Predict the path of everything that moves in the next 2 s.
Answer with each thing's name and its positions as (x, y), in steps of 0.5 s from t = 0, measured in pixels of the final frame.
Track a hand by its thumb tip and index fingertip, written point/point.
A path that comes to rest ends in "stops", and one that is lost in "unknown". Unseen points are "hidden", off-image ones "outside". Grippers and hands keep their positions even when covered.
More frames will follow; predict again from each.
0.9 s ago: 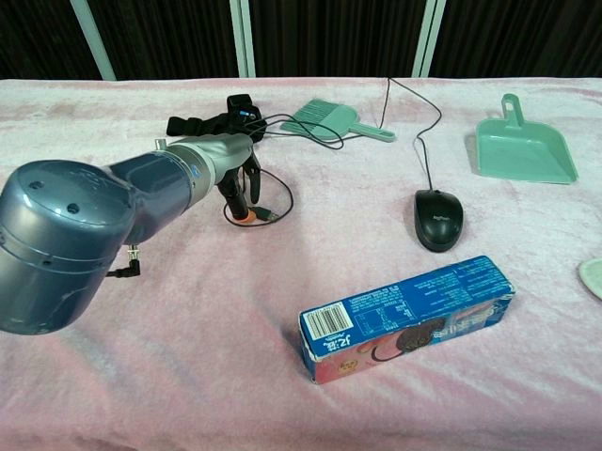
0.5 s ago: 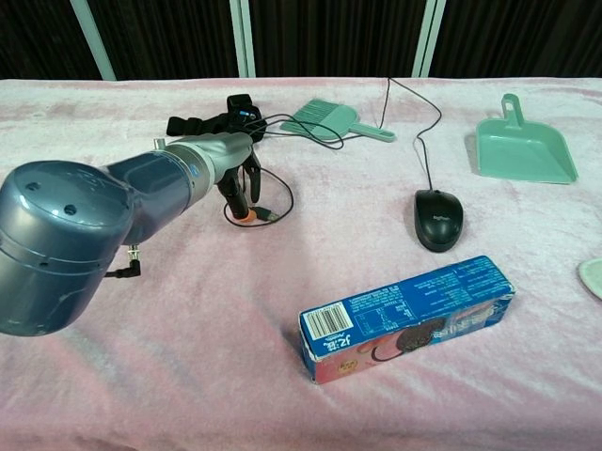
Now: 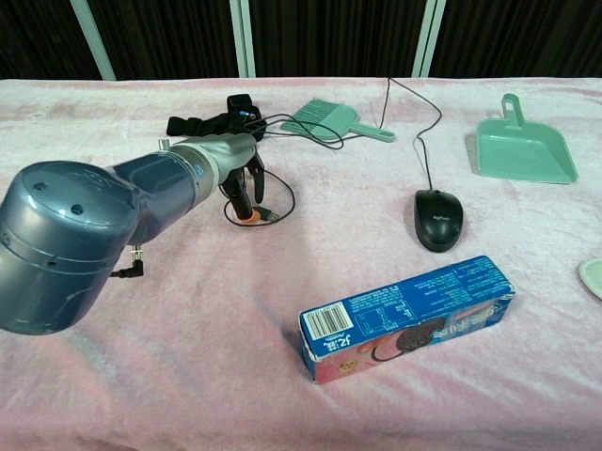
black USB plug with cable: (266, 214) (267, 215) (267, 215) (267, 203) (273, 158)
robot hand: (254, 218)/(259, 201) (258, 221)/(262, 206) (257, 222)/(261, 211) (257, 210)/(262, 198) (262, 164)/(267, 153)

